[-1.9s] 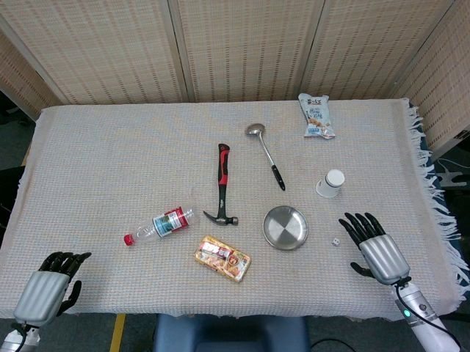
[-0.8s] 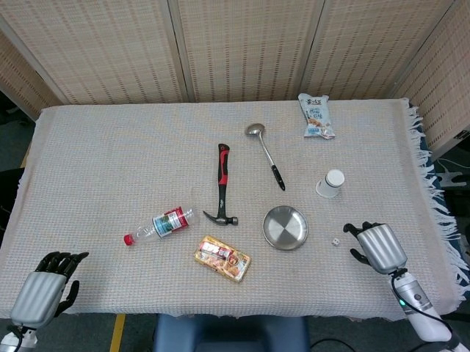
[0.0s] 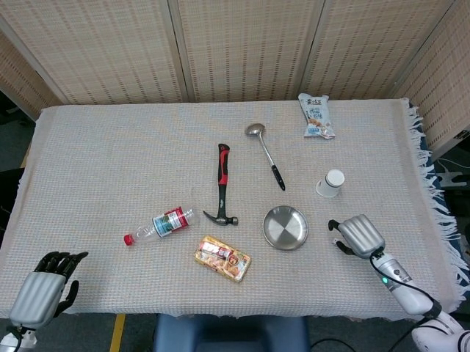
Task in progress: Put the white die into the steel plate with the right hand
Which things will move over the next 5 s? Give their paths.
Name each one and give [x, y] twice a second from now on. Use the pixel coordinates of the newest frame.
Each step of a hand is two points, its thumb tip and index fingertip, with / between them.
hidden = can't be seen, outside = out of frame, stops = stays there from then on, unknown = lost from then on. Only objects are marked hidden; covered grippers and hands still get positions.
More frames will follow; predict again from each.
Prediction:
white die: [336, 242] [336, 242] [336, 242] [336, 242] [333, 241] [316, 232] [297, 231] [286, 227] [279, 225] stops
right robot hand: [337, 243]/[330, 230] [339, 248]/[333, 235] [341, 248]/[335, 237] [338, 248]/[332, 237] [336, 246]/[331, 236] [318, 237]/[314, 226] [303, 234]/[297, 219] [311, 218]/[302, 192] [320, 202]/[310, 170] [329, 190]/[322, 163] [336, 191]/[331, 167]

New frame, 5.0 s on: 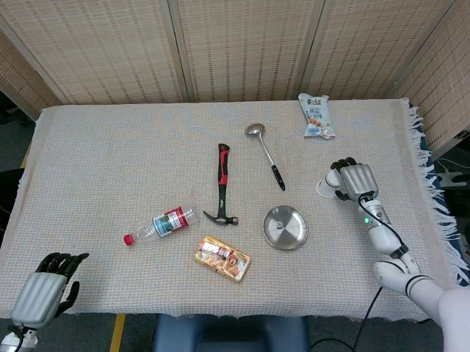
white paper cup: [330, 183] [329, 185] [317, 186] [293, 214] [287, 227] [283, 226] [279, 224] [277, 221] [276, 227] [284, 219] [285, 219]
right robot hand: [336, 191]/[331, 167] [334, 192]/[330, 170] [322, 193]/[319, 173] [299, 222]/[294, 200] [295, 234]/[287, 213] [290, 232]/[283, 212] [285, 232]/[279, 210] [282, 227]/[277, 206] [281, 234]/[276, 212] [291, 225]/[284, 205] [291, 226]/[285, 205]

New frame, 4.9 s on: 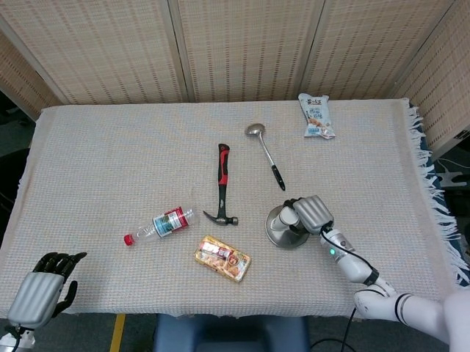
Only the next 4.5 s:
white paper cup: [284, 219] [290, 217] [283, 227] [288, 220] [283, 227] [304, 221] [328, 214] [329, 215] [328, 210] [328, 210]
right robot hand: [290, 227]/[283, 205] [296, 225]/[289, 204] [288, 234]/[282, 213] [294, 227]/[287, 207] [288, 235]/[282, 213] [310, 230]/[304, 209] [333, 224]/[329, 203] [334, 225]/[330, 201] [341, 228]/[333, 188] [349, 246]/[344, 203]

